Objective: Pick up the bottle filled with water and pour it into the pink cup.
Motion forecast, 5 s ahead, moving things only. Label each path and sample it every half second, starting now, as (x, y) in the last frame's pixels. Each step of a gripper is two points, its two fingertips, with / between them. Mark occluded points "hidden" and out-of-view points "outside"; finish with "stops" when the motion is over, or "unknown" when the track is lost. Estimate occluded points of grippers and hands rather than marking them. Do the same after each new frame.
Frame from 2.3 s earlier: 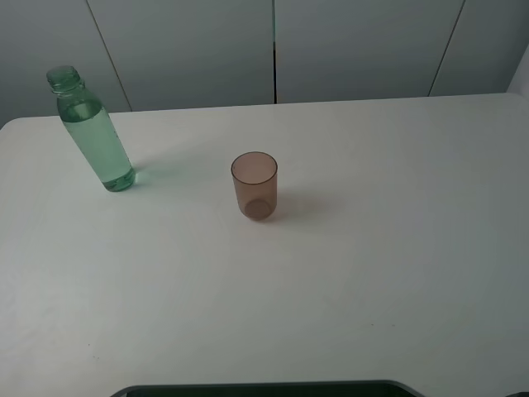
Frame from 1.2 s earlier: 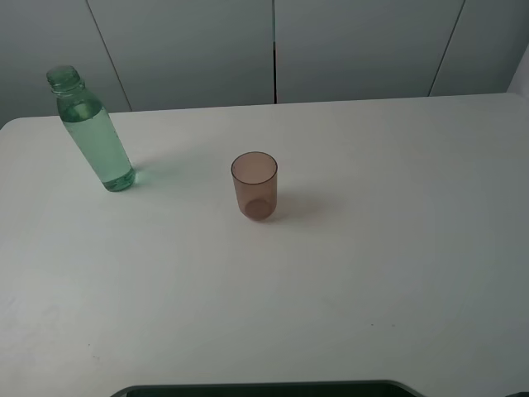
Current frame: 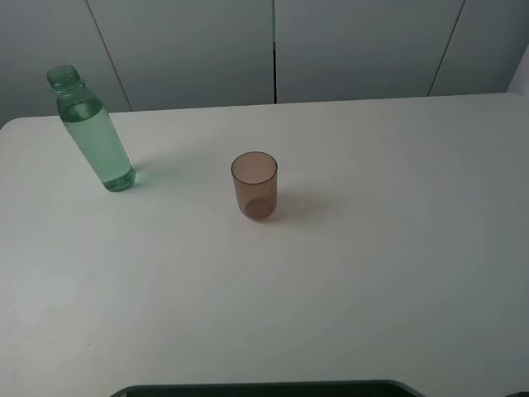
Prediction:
green transparent water bottle: (93, 130) (93, 130) (93, 130) (93, 130) (93, 130) (96, 126) (101, 121) (102, 121) (102, 122) (104, 122) (110, 106)
black robot gripper: outside outside (0, 117)/(21, 116) (3, 130)/(49, 129) (31, 131)/(86, 134) (60, 122)/(110, 126) (73, 103)/(121, 107) (82, 108)/(128, 112) (89, 114)/(133, 117) (96, 115)/(133, 117) (105, 100)/(141, 106)

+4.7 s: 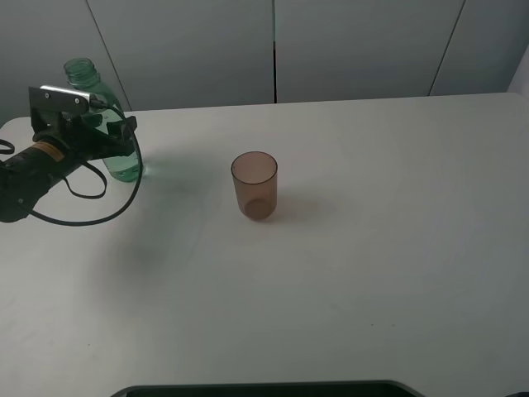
green transparent water bottle: (105, 122) (113, 94) (145, 85) (182, 81) (197, 87) (204, 97) (209, 102) (212, 104) stops
black robot gripper: (98, 115)/(135, 117) (109, 89)/(145, 97) (138, 80)/(172, 98) (172, 75)/(203, 106) (187, 76)/(213, 114) (203, 78)/(217, 123) (214, 79)/(219, 127) (221, 79)/(220, 127) (228, 79)/(221, 127) stops

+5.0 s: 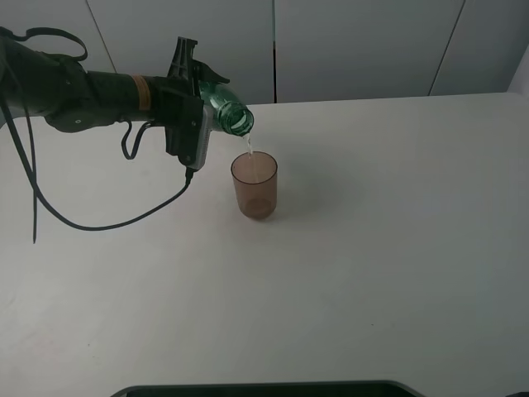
green transparent water bottle: (215, 107) (214, 108) (213, 108) (213, 108) (213, 109) (212, 109) (212, 109) (212, 108) (212, 108) (213, 105) (222, 71)
black robot gripper: (230, 81)/(220, 127) (228, 83)/(217, 128) (228, 83)/(216, 128) (228, 84)/(215, 128) (228, 84)/(214, 129) (228, 84)/(213, 129) (228, 84)/(213, 129) (227, 83)/(212, 127) (227, 83)/(212, 127) (227, 80)/(215, 125) (224, 50)/(234, 96)

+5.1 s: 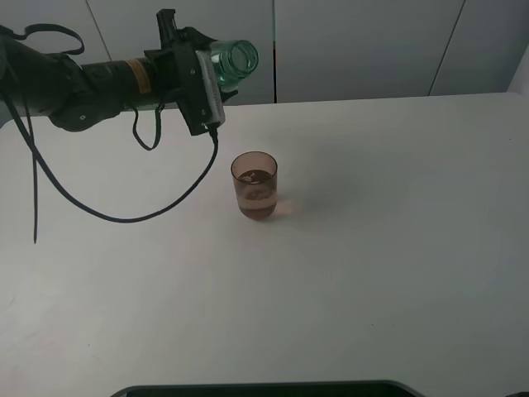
green transparent water bottle: (223, 65) (190, 50) (137, 62) (124, 73) (140, 88) (151, 96) stops
black robot gripper: (223, 45)/(237, 92) (181, 50)/(217, 64) (129, 55)/(168, 57) (114, 65)/(153, 66) (131, 80)/(167, 82) (142, 88)/(177, 92) (129, 68)/(177, 71) (87, 31)/(143, 34) (12, 0)/(74, 0) (0, 87)/(27, 81) (0, 120)/(12, 112)

